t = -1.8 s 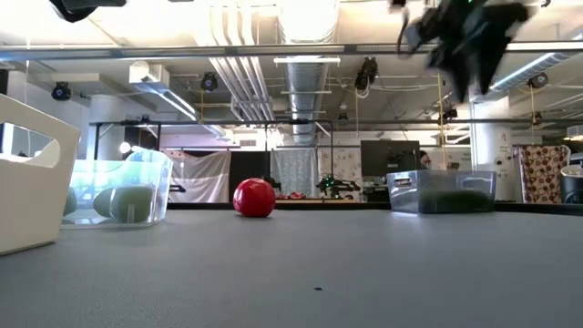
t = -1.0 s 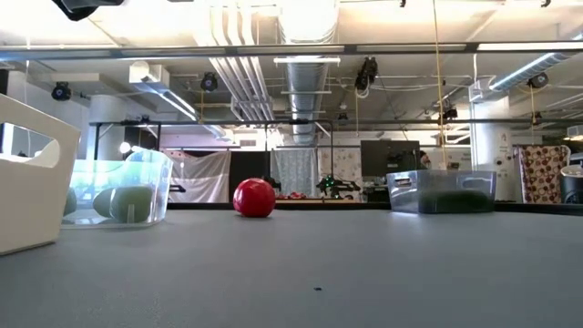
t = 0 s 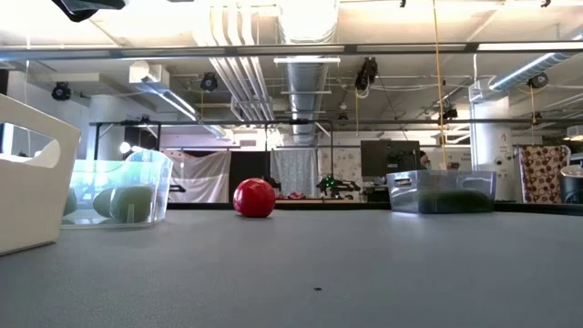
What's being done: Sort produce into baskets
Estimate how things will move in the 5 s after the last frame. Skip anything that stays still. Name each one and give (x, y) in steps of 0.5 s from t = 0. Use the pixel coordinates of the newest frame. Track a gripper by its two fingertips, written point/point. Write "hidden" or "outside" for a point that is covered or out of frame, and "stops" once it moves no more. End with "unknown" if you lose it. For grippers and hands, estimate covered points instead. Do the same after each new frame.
red toy tomato with green stem: hidden hidden hidden hidden hidden (521, 192) (399, 195) (317, 195) (300, 195) (356, 194) (413, 193)
light green toy cucumber: hidden hidden hidden hidden hidden hidden (488, 102) (428, 154) (439, 169) hidden hidden
robot's left gripper: (121, 3)/outside (121, 4)/outside (121, 3)/outside (120, 3)/outside outside outside outside (147, 38)/outside (212, 92)/(214, 69) (239, 147)/(248, 137) (251, 190)/(258, 189)
robot's right gripper: outside outside outside outside outside outside (412, 110)/(425, 113) (419, 157)/(431, 156) (436, 167)/(437, 164) (455, 171)/(439, 170) (424, 126)/(416, 119)

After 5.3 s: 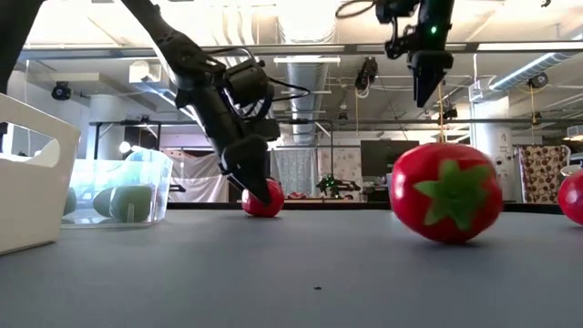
red toy tomato: (262, 198) (259, 132) hidden hidden hidden hidden hidden hidden hidden hidden hidden
red toy tomato with green stem: (446, 192) (387, 195) (395, 194) (399, 194) (388, 193) (372, 194) (352, 171) (304, 112) (256, 52) hidden hidden
robot's left gripper: (262, 201)/(270, 202) (275, 171)/(281, 165) (101, 25)/outside outside outside (292, 57)/outside (383, 136)/(426, 125) (396, 189)/(442, 193) (335, 102)/(356, 83) outside outside
robot's right gripper: (419, 106)/(417, 101) (417, 76)/(406, 86) (415, 53)/(394, 84) (437, 39)/(423, 87) outside outside outside outside outside outside outside/(508, 7)

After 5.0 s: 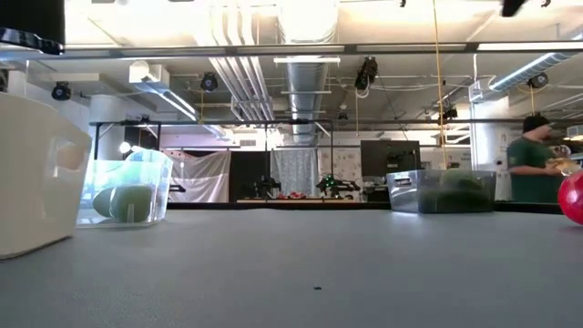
red toy tomato: (581, 196) (581, 196) (581, 196) (581, 196) (534, 197) (423, 198) (313, 198) (291, 199) (292, 199) (290, 185) (281, 128)
robot's left gripper: outside (21, 113)/(14, 116) (88, 33)/(99, 2) (115, 6)/outside outside outside (68, 0)/outside (219, 73)/outside (277, 150)/(301, 137) (288, 219)/(323, 217) (252, 115)/(263, 93)
robot's right gripper: outside/(508, 7) (482, 11)/(509, 33) (579, 100)/outside (580, 179)/outside (521, 187)/(571, 196) (318, 160)/(350, 179) (287, 155)/(315, 166) outside/(395, 13) outside outside outside

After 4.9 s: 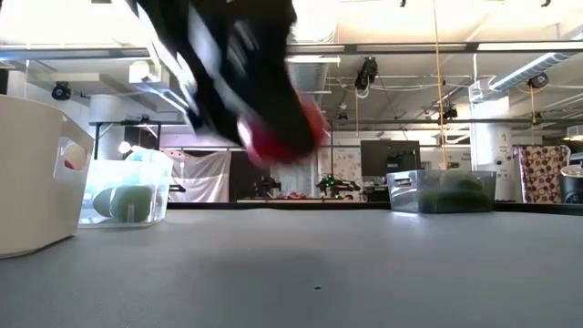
red toy tomato with green stem: (44, 193) (44, 193) (44, 193) (44, 193) (44, 193) (51, 192) (59, 192) stops
red toy tomato with green stem: hidden hidden hidden hidden hidden hidden hidden hidden hidden (166, 188) (155, 136)
white plastic basket: (37, 176) (37, 176) (37, 176) (37, 176) (37, 176) (42, 177) (46, 177) stops
robot's left gripper: (286, 169)/(311, 156) outside outside (30, 74)/outside (150, 138)/(177, 144) (137, 181)/(169, 184) (140, 193)/(171, 198) (141, 204)/(163, 208) (140, 199)/(172, 205) (147, 201)/(172, 205) (193, 145)/(214, 144)
robot's right gripper: outside outside outside outside (345, 30)/(349, 43) (374, 73)/(377, 81) (380, 73)/(386, 87) (402, 50)/(411, 70) (420, 57)/(433, 77) (414, 67)/(426, 84) (396, 54)/(406, 72)

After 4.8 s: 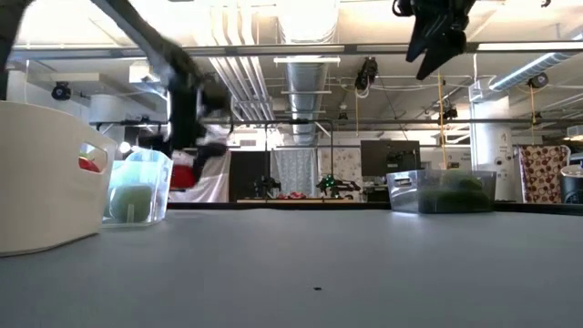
red toy tomato with green stem: (64, 191) (64, 191) (64, 191) (64, 191) (64, 191) (68, 191) (67, 190) (53, 189) stops
red toy tomato with green stem: (179, 176) (119, 76) hidden hidden hidden hidden hidden hidden hidden hidden hidden
robot's left gripper: (172, 182)/(194, 185) (135, 95)/(142, 86) outside outside outside outside outside outside outside (171, 80)/(171, 80) (145, 33)/(145, 33)
robot's right gripper: (409, 60)/(418, 77) (389, 54)/(405, 70) (399, 11)/(418, 51) outside/(402, 17) outside outside outside outside outside outside outside

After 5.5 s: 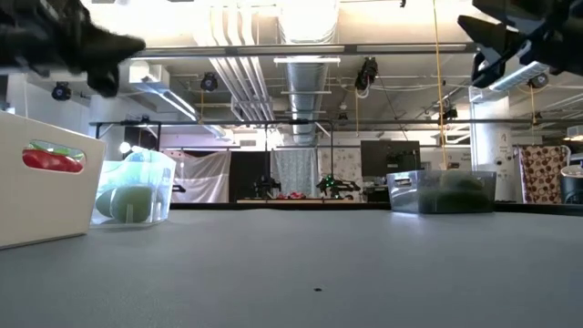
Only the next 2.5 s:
robot's left gripper: (144, 41)/(144, 41) (147, 78)/(147, 78) (150, 97)/(150, 97) (150, 101)/(150, 101) stops
robot's right gripper: (467, 12)/(457, 25) (462, 47)/(456, 56) (460, 95)/(455, 102) (460, 102)/(455, 108) stops

